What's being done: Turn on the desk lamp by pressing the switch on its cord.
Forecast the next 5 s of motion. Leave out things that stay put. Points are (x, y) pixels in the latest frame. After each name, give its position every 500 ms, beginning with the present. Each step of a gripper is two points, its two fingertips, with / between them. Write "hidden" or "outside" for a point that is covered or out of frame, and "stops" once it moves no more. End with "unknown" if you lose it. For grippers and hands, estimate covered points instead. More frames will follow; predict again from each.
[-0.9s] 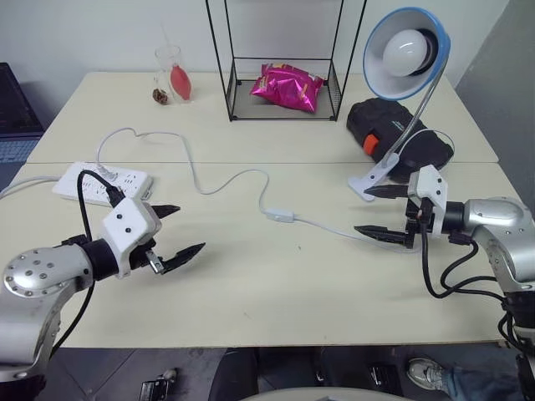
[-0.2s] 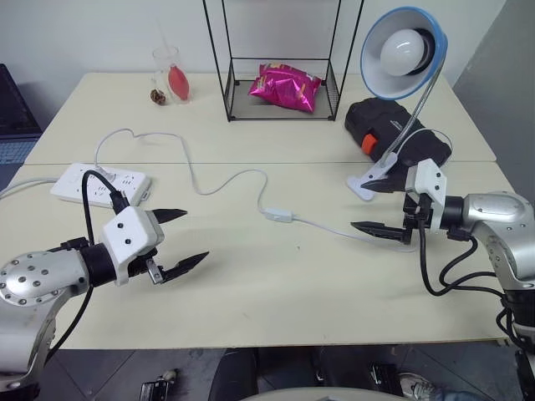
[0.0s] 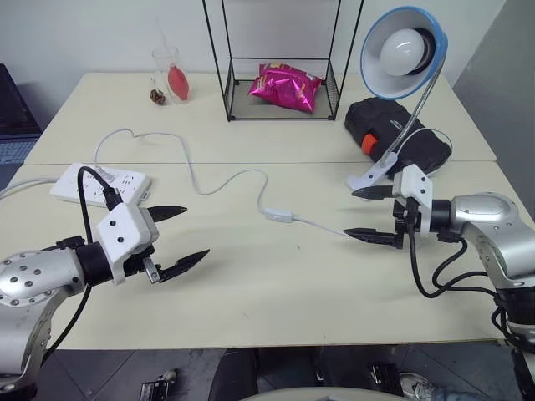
white inline cord switch: (278, 216) (277, 216) (277, 216) (276, 215) (279, 216) (272, 227) (272, 232) (273, 232) (275, 233) (270, 234) (264, 216)
left gripper: (188, 209)/(211, 249) (195, 209)/(216, 252) (202, 212)/(222, 255) (202, 216)/(222, 258) (207, 206)/(228, 248) (246, 206)/(259, 250) (260, 210)/(270, 253) (266, 220)/(272, 244) (269, 226)/(272, 242) (264, 213)/(271, 243) (233, 209)/(247, 245)
right gripper: (351, 194)/(343, 231) (332, 197)/(326, 231) (293, 200)/(287, 232) (285, 205)/(281, 225) (287, 212)/(284, 224) (282, 222)/(279, 235) (281, 228)/(279, 241) (282, 228)/(279, 242) (283, 228)/(281, 241) (279, 229)/(276, 243) (274, 212)/(270, 224)

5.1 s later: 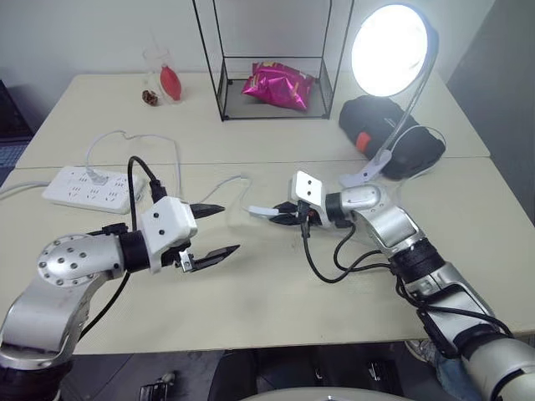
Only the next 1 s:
left gripper: (226, 209)/(241, 245) (214, 213)/(231, 249) (179, 221)/(199, 252)
right gripper: (273, 208)/(269, 220) (273, 208)/(270, 226) (328, 205)/(329, 238)

